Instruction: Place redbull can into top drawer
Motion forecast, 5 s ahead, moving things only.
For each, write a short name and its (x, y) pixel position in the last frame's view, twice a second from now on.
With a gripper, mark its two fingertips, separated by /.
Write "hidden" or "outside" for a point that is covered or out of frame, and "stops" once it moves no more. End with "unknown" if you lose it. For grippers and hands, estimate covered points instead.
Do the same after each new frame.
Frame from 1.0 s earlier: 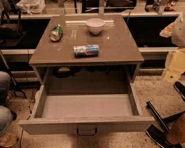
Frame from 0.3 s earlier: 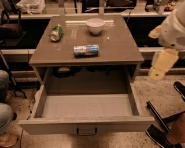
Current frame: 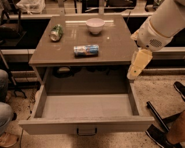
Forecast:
blue and silver Red Bull can: (86, 50) (86, 50) (86, 50) (86, 50) (86, 50) (86, 50) (86, 52) (88, 53) (95, 51) (100, 63) (101, 68)
robot gripper: (131, 78)/(130, 69) (127, 74)/(126, 65) (113, 66)/(113, 58) (101, 63)/(101, 53) (94, 63)/(94, 52) (89, 62)/(89, 50) (87, 60)/(87, 50) (89, 59)/(89, 51) (96, 57)/(96, 49) (101, 70)/(100, 61) (101, 75)/(101, 67)

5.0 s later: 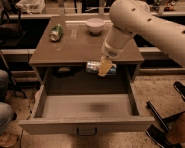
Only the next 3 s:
blue and silver Red Bull can: (101, 68) (100, 75) (97, 83) (94, 87) (92, 90) (91, 94) (91, 97)
robot gripper: (101, 75)/(101, 67) (100, 82)/(100, 74) (96, 90)/(97, 82) (92, 93)/(93, 86) (90, 97)/(91, 89) (90, 101)/(91, 91) (89, 105)/(90, 94)

